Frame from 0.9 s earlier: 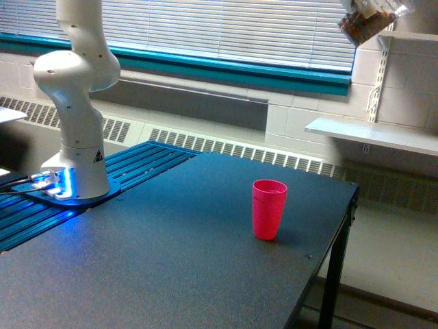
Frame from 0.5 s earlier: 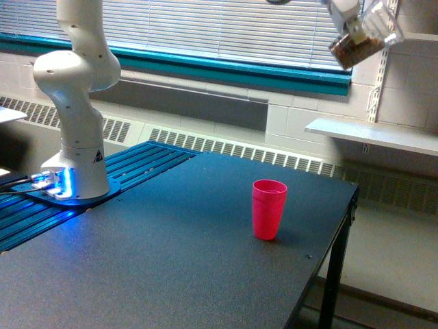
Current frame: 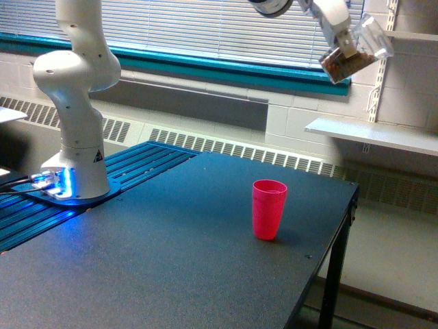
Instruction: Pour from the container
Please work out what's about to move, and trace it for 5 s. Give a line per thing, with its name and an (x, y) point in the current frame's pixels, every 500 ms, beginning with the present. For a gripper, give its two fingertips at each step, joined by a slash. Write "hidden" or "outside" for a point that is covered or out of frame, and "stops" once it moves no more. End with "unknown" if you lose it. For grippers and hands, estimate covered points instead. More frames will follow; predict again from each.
clear plastic container: (357, 50) (323, 73) (292, 102) (264, 131) (251, 142) (242, 150) (235, 154) stops
brown almonds: (344, 66) (313, 87) (283, 116) (255, 143) (242, 153) (233, 161) (227, 166) stops
gripper: (352, 59)/(351, 59) (321, 80)/(321, 80) (289, 109)/(289, 109) (261, 137)/(260, 137) (250, 146)/(250, 146) (238, 156)/(238, 156) (232, 160)/(231, 160) (230, 162)/(230, 162) (234, 161)/(234, 161) (232, 161)/(231, 161) (231, 161)/(230, 161)

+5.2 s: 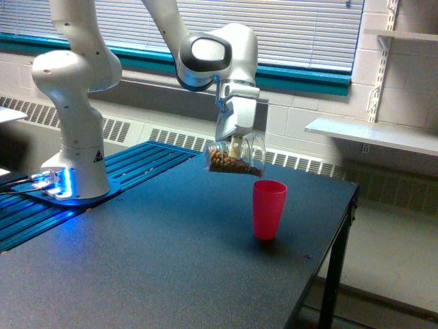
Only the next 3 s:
clear plastic container: (236, 155) (238, 152) (237, 151) (237, 151) (240, 150) (241, 147) (242, 145)
brown almonds: (229, 164) (234, 163) (239, 166) (245, 176) (256, 195) (261, 208) (267, 220)
gripper: (232, 160)/(231, 160) (234, 157)/(233, 157) (233, 156)/(232, 157) (233, 155)/(232, 156) (237, 154)/(235, 154) (238, 151)/(237, 151) (238, 147)/(237, 148)

